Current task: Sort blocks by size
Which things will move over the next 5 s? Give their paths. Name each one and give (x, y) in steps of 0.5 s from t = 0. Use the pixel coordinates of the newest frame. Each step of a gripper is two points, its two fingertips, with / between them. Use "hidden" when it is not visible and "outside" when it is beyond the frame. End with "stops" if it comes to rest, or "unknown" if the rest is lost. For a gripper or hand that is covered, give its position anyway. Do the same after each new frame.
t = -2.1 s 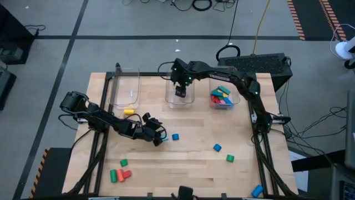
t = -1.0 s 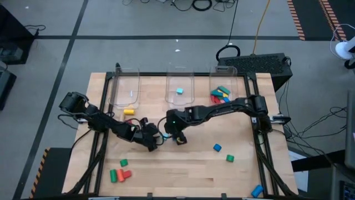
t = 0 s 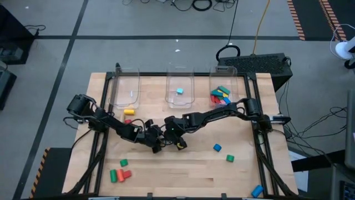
robot's right gripper: (169, 142)/(166, 135) (170, 138)/(168, 130) (173, 138)/(172, 131) (170, 139)/(169, 131) (170, 140)/(168, 133) (172, 137)/(171, 133) (174, 118)/(173, 112) (175, 90)/(176, 86) (175, 92)/(176, 88) (176, 92)/(177, 88) (178, 92)/(182, 86)

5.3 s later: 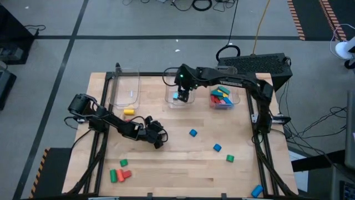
blue cube: (193, 133) (193, 133) (193, 133) (193, 133) (193, 133) (193, 133) hidden (180, 118) (180, 89) (180, 90) (180, 92)
robot's left gripper: (163, 128)/(166, 133) (163, 129)/(165, 135) (163, 126)/(166, 132) (164, 124)/(167, 130) (163, 125)/(166, 131) (163, 125)/(166, 131) (163, 125)/(166, 131) (163, 125)/(166, 130) (163, 125)/(166, 130) (171, 123)/(174, 129) (172, 124)/(175, 130)
robot's right gripper: (179, 92)/(182, 84) (187, 103)/(189, 95) (197, 119)/(198, 111) (193, 129)/(192, 120) (191, 134)/(193, 126) (191, 135)/(194, 128) (192, 132)/(193, 129) (178, 120)/(179, 116) (178, 90)/(179, 87) (180, 95)/(182, 92) (179, 96)/(180, 91)

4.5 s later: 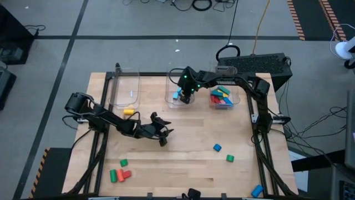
blue cube: (217, 148) (217, 148) (217, 148) (217, 148) (217, 148) (217, 148) hidden hidden hidden (209, 146) (208, 146)
robot's right gripper: (180, 95)/(181, 92) (179, 96)/(180, 91) (182, 93)/(183, 87) (199, 111)/(199, 104) (214, 133)/(215, 126) (215, 143)/(219, 138) (215, 151)/(218, 145) (216, 150)/(219, 145) (216, 145)/(216, 144) (215, 146)/(217, 143) (207, 149)/(210, 138)

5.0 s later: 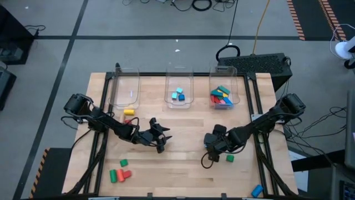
blue cube: (208, 146) hidden hidden (177, 106) (179, 89) hidden hidden (178, 93) stops
robot's left gripper: (170, 130)/(172, 136) (170, 130)/(172, 136) (170, 128)/(172, 135) (170, 124)/(172, 131) (169, 120)/(171, 126) (168, 117)/(171, 123) (168, 119)/(171, 125) (168, 123)/(170, 129) (166, 127)/(168, 132) stops
robot's right gripper: (207, 149)/(210, 138) (208, 148)/(209, 142) (200, 141)/(201, 137) (177, 112)/(178, 109) (178, 86)/(180, 83) (177, 91)/(179, 88) (176, 93)/(179, 88) (179, 91)/(183, 85) (195, 107)/(199, 99) (210, 134)/(212, 126) (223, 154)/(225, 146)

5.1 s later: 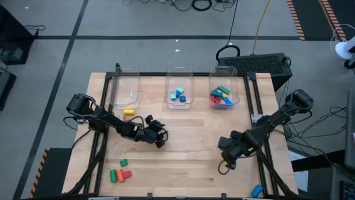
green cube: hidden hidden hidden hidden hidden hidden (176, 95) (175, 99) (176, 103) stops
robot's left gripper: (166, 125)/(168, 131) (165, 125)/(168, 131) (165, 125)/(168, 131) (166, 123)/(169, 128) (166, 123)/(169, 128) (166, 122)/(169, 128) (166, 118)/(169, 124) stops
robot's right gripper: (225, 157)/(227, 149) (230, 161)/(231, 153) (230, 161)/(231, 152) (225, 157)/(226, 153) (199, 135)/(199, 131) (179, 98)/(180, 94) (175, 96)/(176, 92) (174, 98)/(176, 93) (191, 95)/(193, 88) (221, 122)/(225, 115) (241, 156)/(245, 149)

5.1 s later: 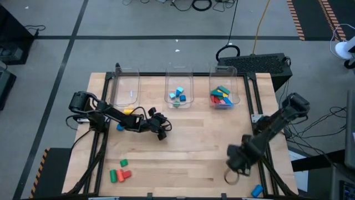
red cube: hidden hidden hidden hidden hidden hidden hidden hidden hidden (157, 131) (165, 132)
robot's left gripper: (168, 118)/(170, 124) (168, 118)/(170, 124) (168, 119)/(170, 124) (164, 118)/(167, 124) (140, 122)/(143, 128) (131, 120)/(134, 126) (126, 120)/(129, 126) (128, 122)/(130, 126) (141, 124)/(143, 127) (157, 130)/(158, 134) (166, 132)/(167, 136)
robot's right gripper: (244, 161)/(246, 153) (257, 180)/(252, 172) (263, 188)/(257, 180) (239, 162)/(236, 155) (220, 147)/(220, 139) (202, 154)/(202, 146) (200, 155)/(200, 146) (198, 152)/(198, 143) (182, 148)/(184, 139) (181, 148)/(182, 140) (176, 145)/(176, 136)

